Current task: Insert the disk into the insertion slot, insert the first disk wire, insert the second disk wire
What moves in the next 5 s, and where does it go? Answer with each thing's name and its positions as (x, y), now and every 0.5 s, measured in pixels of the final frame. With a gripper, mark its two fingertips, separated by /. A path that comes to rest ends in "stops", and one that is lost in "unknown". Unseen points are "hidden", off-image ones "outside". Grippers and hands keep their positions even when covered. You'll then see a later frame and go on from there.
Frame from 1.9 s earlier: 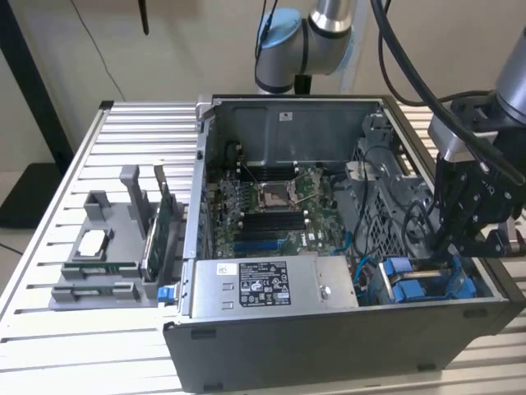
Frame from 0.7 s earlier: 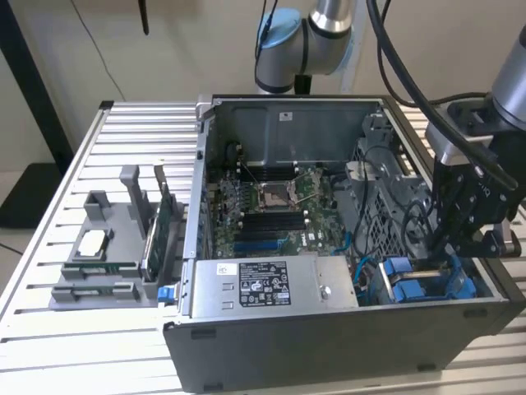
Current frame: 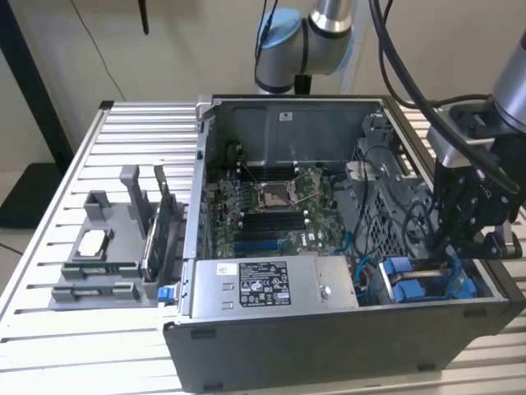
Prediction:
black disk cable: (404, 228) (404, 228) (404, 229) (404, 228) (410, 222) (413, 219) stops
black robot gripper: (426, 245)/(433, 258) (427, 247)/(435, 259) (428, 248)/(436, 260) (429, 246)/(436, 259) (435, 238)/(444, 253) (439, 232)/(449, 249) (442, 230)/(452, 248) (447, 229)/(457, 246) (450, 228)/(460, 245) (452, 225)/(463, 242) (454, 215)/(468, 232)

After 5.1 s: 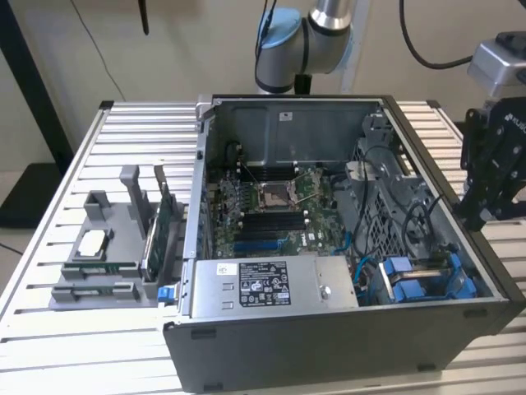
black robot gripper: (455, 213)/(468, 230) (451, 208)/(461, 219) (448, 203)/(456, 212) (447, 199)/(455, 211) (449, 202)/(456, 211) (450, 205)/(455, 213) (448, 208)/(453, 216) (447, 209)/(452, 216) (448, 207)/(453, 214) (450, 202)/(455, 210) (449, 201)/(454, 209)

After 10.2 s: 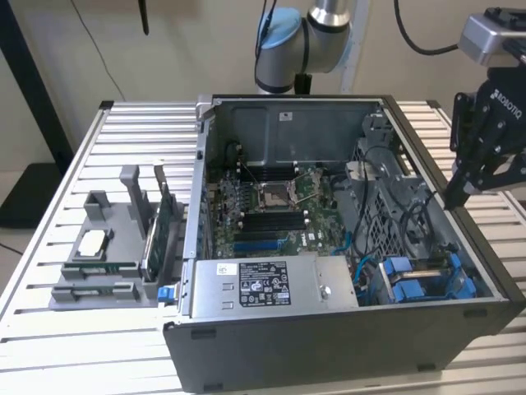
black disk cable: (409, 213) (405, 212) (400, 210) (399, 210) (398, 211) (398, 211) (398, 213) (399, 214) (399, 214) stops
black robot gripper: (442, 201)/(448, 209) (432, 201)/(438, 210) (423, 202)/(428, 211) (421, 206)/(427, 215) (423, 213)/(429, 223) (427, 223)/(432, 233) (427, 233)/(433, 242) (427, 239)/(433, 248) (427, 240)/(433, 249) stops

